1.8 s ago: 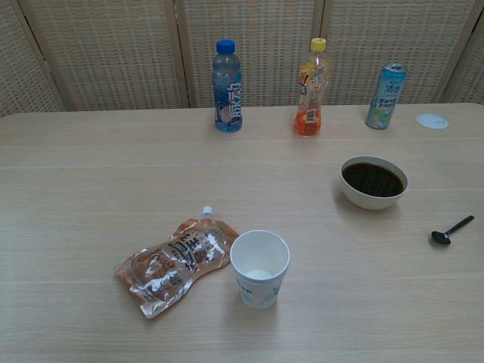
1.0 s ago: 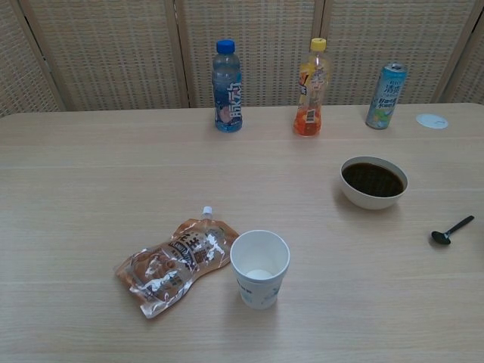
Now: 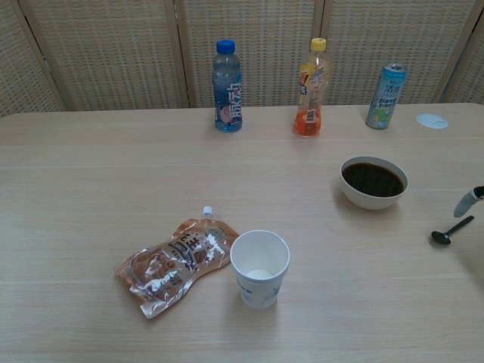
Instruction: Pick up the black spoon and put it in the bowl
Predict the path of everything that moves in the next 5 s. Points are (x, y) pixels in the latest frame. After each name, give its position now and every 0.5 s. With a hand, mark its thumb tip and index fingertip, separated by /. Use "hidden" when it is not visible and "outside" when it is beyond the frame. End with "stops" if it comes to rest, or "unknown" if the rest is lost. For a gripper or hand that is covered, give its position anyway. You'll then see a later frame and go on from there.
black spoon: (451, 231) (451, 231) (451, 231) (442, 222) (442, 226) (445, 231) (445, 231) (448, 232) (457, 232) stops
right robot hand: (482, 229)/(457, 215) (482, 242)/(459, 234) (469, 230)/(436, 233) (466, 234)/(431, 239) (476, 238)/(460, 234) (482, 236)/(481, 224) (482, 236)/(472, 226) (482, 237)/(472, 232) (482, 237)/(482, 228) (482, 226)/(452, 220) (466, 224)/(435, 228)

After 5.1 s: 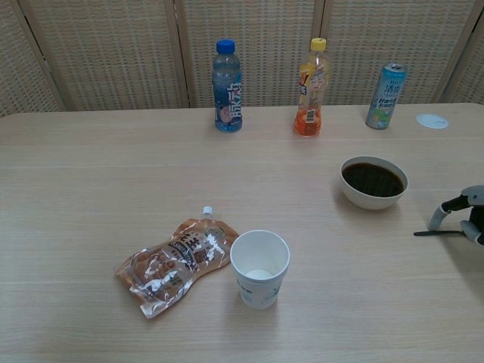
black spoon: (457, 233) (455, 240) (455, 240) (455, 240) (455, 240) (455, 240) (455, 240) (455, 240) (454, 240) (449, 227) (427, 195)
right robot hand: (463, 223)/(431, 229) (464, 233)/(433, 239) (459, 236)/(442, 225) (453, 228)/(441, 218) (444, 235)/(434, 225) (433, 247)/(423, 239) (434, 249)/(426, 243) (435, 250)/(427, 245) (438, 250)/(432, 246) (432, 235)/(427, 231) (410, 191)/(404, 187)

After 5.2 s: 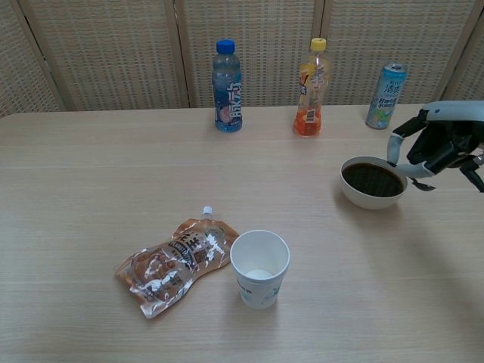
black spoon: (414, 179) (368, 159) (354, 162) (368, 172) (365, 173) (366, 175) (366, 170) (368, 169) (375, 172) (357, 175) (363, 177)
right robot hand: (398, 168)/(392, 163) (358, 138)/(353, 134) (345, 141)/(341, 137) (360, 152)/(356, 149) (356, 154)/(352, 151) (357, 157)/(353, 153) (355, 151)/(351, 147) (355, 149)/(351, 146) (363, 154)/(359, 151) (345, 156)/(342, 152) (351, 160)/(347, 156)

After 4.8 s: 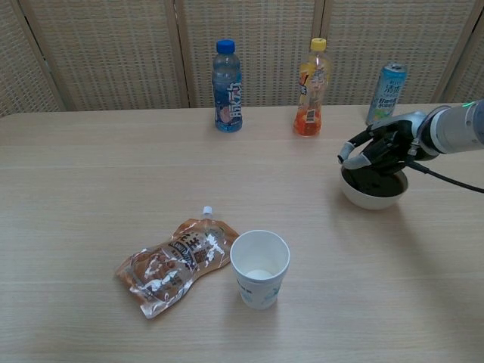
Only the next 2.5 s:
black spoon: (357, 180) (373, 172) (355, 179) (362, 187) stops
right robot hand: (345, 164)/(341, 160) (361, 154)/(356, 150) (341, 165)/(337, 160) (352, 172)/(345, 158) (384, 137)/(377, 110) (465, 137)/(456, 112)

